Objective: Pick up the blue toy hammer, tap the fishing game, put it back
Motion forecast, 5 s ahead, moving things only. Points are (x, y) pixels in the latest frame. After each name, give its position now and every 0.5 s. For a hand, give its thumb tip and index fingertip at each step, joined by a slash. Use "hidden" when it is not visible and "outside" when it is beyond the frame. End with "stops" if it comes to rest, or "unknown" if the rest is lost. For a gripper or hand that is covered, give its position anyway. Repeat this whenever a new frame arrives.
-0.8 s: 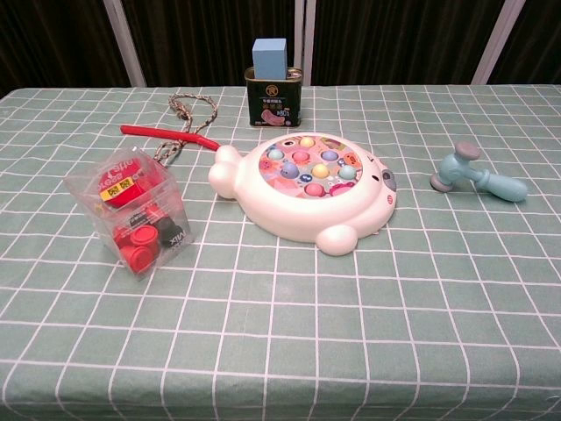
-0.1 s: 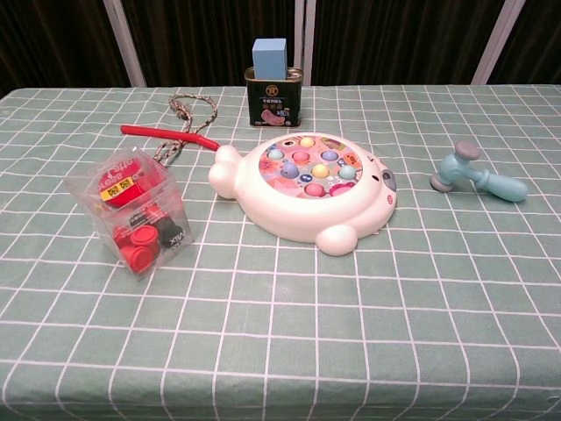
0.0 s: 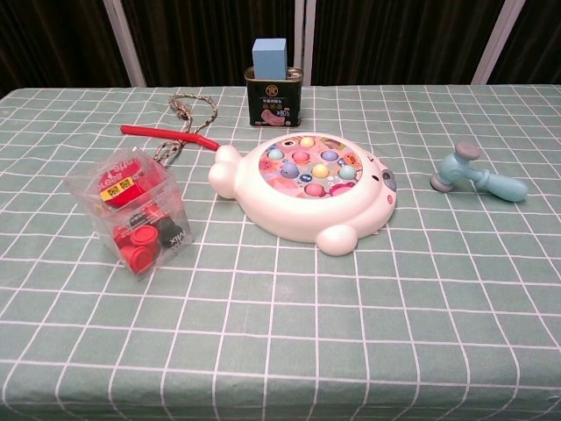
blue toy hammer: (478, 175) (478, 175) (478, 175) (478, 175) (478, 175) (476, 173) (474, 166) (456, 125) (388, 132) (387, 139) (376, 127)
right robot hand: outside (536, 182)/(506, 125) (476, 187)/(466, 153) (470, 185)/(472, 165) (469, 183)/(472, 167) (466, 180)/(471, 167) (464, 173)/(467, 160) (448, 135)/(450, 120) (380, 139)/(375, 123) (380, 147)/(373, 131) (367, 136)/(363, 120)

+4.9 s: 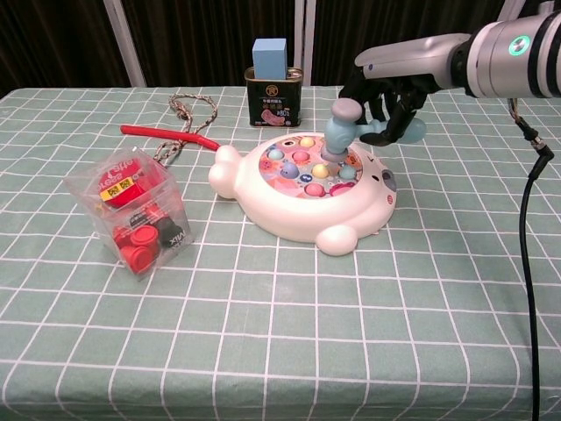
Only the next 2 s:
blue toy hammer: (370, 130) (402, 118) (439, 131) (464, 170) (459, 185)
right robot hand: (360, 138)/(357, 122) (392, 127)/(389, 110) (430, 139)/(429, 123) (477, 164)/(463, 133) (504, 160)/(467, 106)

